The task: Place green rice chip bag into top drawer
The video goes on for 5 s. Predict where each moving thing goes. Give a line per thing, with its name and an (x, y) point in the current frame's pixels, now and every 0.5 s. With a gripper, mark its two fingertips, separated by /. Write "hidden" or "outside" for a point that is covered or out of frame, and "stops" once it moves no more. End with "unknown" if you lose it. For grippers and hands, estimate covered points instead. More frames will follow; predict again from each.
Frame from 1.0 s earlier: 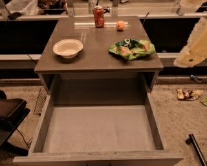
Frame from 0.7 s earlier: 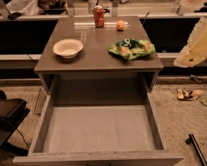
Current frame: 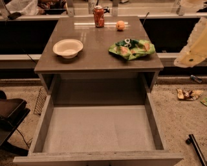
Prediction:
robot gripper with yellow fingers: (178, 64)/(182, 3) (176, 65)/(180, 29) (161, 53)/(163, 46) (146, 39)/(145, 35) (138, 38)/(138, 35) (131, 37)/(130, 34) (119, 45)/(119, 42) (119, 52)/(120, 46) (125, 57)/(127, 47) (127, 55)/(128, 47) (127, 53)/(128, 47)

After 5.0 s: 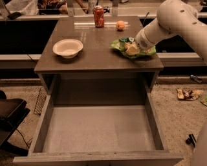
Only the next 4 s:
green rice chip bag: (134, 48) (135, 47) (140, 43) (139, 69) (132, 96) (120, 105) (111, 109) stops
robot gripper with yellow fingers: (127, 53)/(128, 47) (128, 52)/(129, 46) (131, 49)/(132, 42) (131, 76)/(132, 66) (128, 102)/(131, 88) (118, 111)/(120, 95) (111, 114)/(112, 99) (110, 115)/(111, 99) (110, 115)/(109, 99)

